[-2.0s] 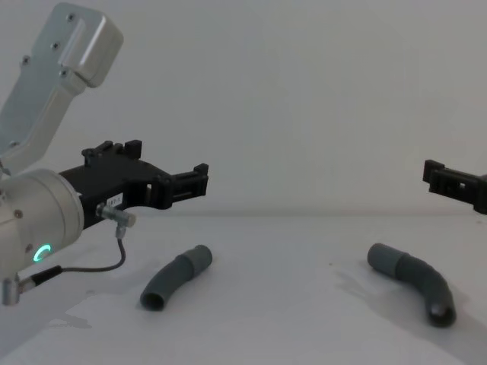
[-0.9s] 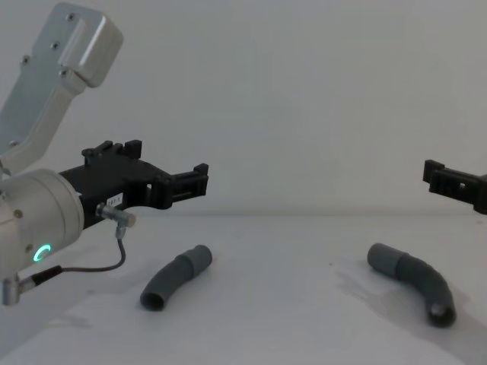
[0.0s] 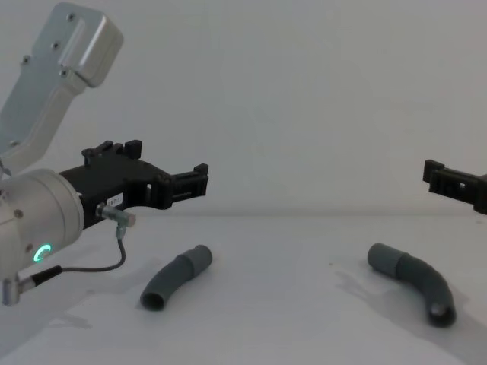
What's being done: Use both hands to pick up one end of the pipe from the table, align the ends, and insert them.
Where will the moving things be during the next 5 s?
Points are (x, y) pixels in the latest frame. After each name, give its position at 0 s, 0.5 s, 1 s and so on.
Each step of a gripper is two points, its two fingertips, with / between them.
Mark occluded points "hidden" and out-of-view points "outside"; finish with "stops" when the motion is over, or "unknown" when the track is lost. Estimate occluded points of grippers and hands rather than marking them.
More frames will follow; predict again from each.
left gripper: (203, 180)/(135, 150) (205, 204)/(140, 172) (207, 227)/(145, 194) (205, 239)/(143, 210) (205, 249)/(143, 229) (209, 261)/(151, 245) (220, 265)/(163, 250) (228, 268)/(173, 253) (233, 270)/(179, 256) (232, 271)/(182, 258) (229, 271)/(186, 259)
right gripper: (428, 173)/(485, 165) (407, 193)/(468, 181) (385, 213)/(449, 197) (373, 223)/(438, 206) (370, 225)/(435, 207) stops

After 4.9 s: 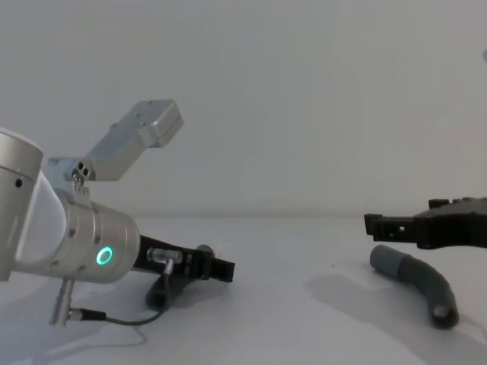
gray hose with white connector: (181, 275) (183, 275) (185, 275) (186, 275) (187, 276) (187, 276) (187, 276) (187, 276) (187, 276) (188, 275) (193, 249)
gray hose with wide socket: (420, 280) (420, 280) (420, 280) (419, 280) (419, 280) (419, 280) (419, 280) (419, 280) (417, 279) (416, 278) (419, 253)
left gripper: (230, 271)/(185, 259) (228, 271)/(188, 260) (225, 272)/(192, 262) (222, 272)/(195, 263) (220, 272)/(197, 263) (218, 272)/(199, 264) (218, 272)/(199, 264) (218, 272)/(199, 264) (218, 272)/(199, 264) (218, 271)/(199, 263) (221, 247)/(202, 238)
right gripper: (369, 225)/(434, 208) (369, 225)/(434, 208) (381, 235)/(446, 220) (390, 244)/(455, 231) (394, 254)/(457, 244) (398, 264)/(458, 255) (393, 275)/(451, 264) (391, 277)/(441, 267) (402, 277)/(431, 268) (408, 276)/(428, 268) (410, 252)/(431, 244)

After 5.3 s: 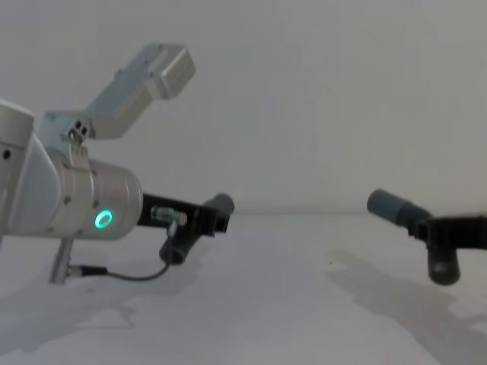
gray hose with white connector: (198, 224) (210, 173) (217, 153) (225, 151) (232, 154) (236, 158) (233, 171) (230, 183) (228, 195) (231, 200) (234, 203)
gray hose with wide socket: (422, 229) (433, 190) (432, 181) (430, 185) (441, 206) (457, 233) (459, 232) (461, 232) (458, 229) (445, 218) (437, 213)
left gripper: (224, 223)/(205, 213) (235, 175)/(215, 160) (244, 159)/(224, 139) (252, 161)/(234, 137) (257, 167)/(241, 141) (259, 173)/(247, 144) (256, 186)/(245, 155) (253, 199)/(244, 166) (251, 211)/(244, 176) (253, 217)/(247, 182) (256, 220)/(250, 185)
right gripper: (412, 230)/(433, 222) (423, 190)/(447, 182) (423, 183)/(446, 170) (426, 192)/(447, 174) (443, 215)/(458, 190) (467, 243)/(476, 212) (470, 243)/(477, 212) (472, 243)/(479, 211) (469, 238)/(477, 208) (456, 226)/(464, 199) (446, 221)/(455, 195)

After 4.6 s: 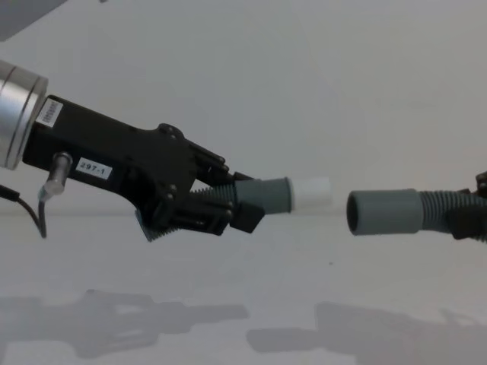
gray hose with white connector: (231, 202) (234, 203) (236, 202) (237, 201) (240, 201) (245, 203) (250, 206) (255, 205) (260, 199) (263, 195) (263, 194)
gray hose with wide socket: (442, 216) (435, 212) (433, 208) (431, 205) (429, 202) (428, 201) (428, 199) (427, 197) (425, 193) (424, 190) (423, 189)
left gripper: (253, 218)/(248, 183) (256, 221)/(251, 186) (257, 219)/(252, 184) (258, 218)/(253, 183) (260, 217)/(255, 183) (265, 220)/(260, 185) (271, 223)/(265, 188) (277, 221)/(270, 187) (283, 216)/(276, 182) (287, 211)/(280, 177) (287, 210)/(280, 176)
right gripper: (454, 224)/(462, 198) (444, 220)/(454, 194) (442, 215)/(451, 191) (440, 211)/(449, 187) (437, 208)/(447, 185) (435, 207)/(446, 184) (434, 205)/(445, 183) (431, 201)/(443, 179) (429, 198)/(440, 176) stops

